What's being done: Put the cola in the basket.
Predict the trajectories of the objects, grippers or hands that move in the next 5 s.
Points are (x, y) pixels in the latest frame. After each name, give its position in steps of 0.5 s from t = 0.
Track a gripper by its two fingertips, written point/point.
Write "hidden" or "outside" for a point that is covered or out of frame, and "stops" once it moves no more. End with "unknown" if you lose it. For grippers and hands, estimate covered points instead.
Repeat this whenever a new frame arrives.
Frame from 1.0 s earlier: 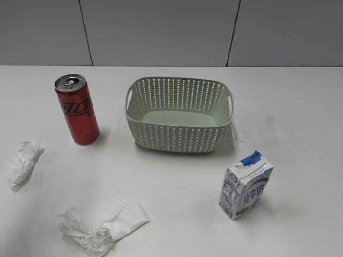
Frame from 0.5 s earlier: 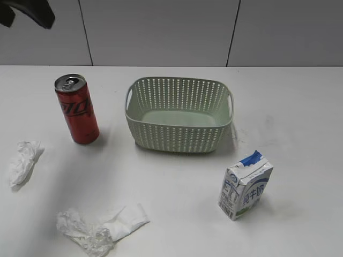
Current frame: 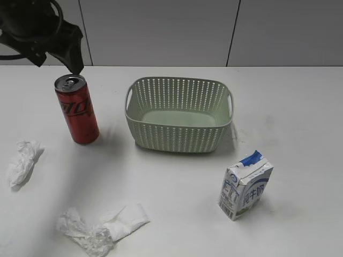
red cola can: (78, 110) (78, 110) (77, 109) (89, 99) (117, 76) (145, 54) (167, 84) (172, 106) (173, 109) stops
robot's left gripper: (43, 63)/(75, 73) (56, 78)/(86, 89) (65, 93)/(91, 102) (62, 81)/(85, 89) (46, 33)/(72, 40) (103, 0)/(129, 12) (162, 60)/(182, 75) (167, 90)/(187, 106) (162, 69)/(186, 85) (79, 5)/(110, 13) outside/(2, 20)

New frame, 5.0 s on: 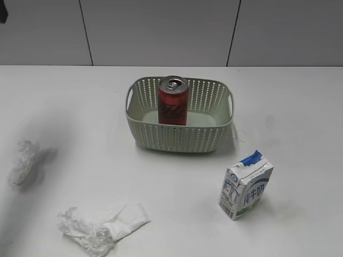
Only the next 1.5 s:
robot's left gripper: outside/(2, 20) outside outside outside

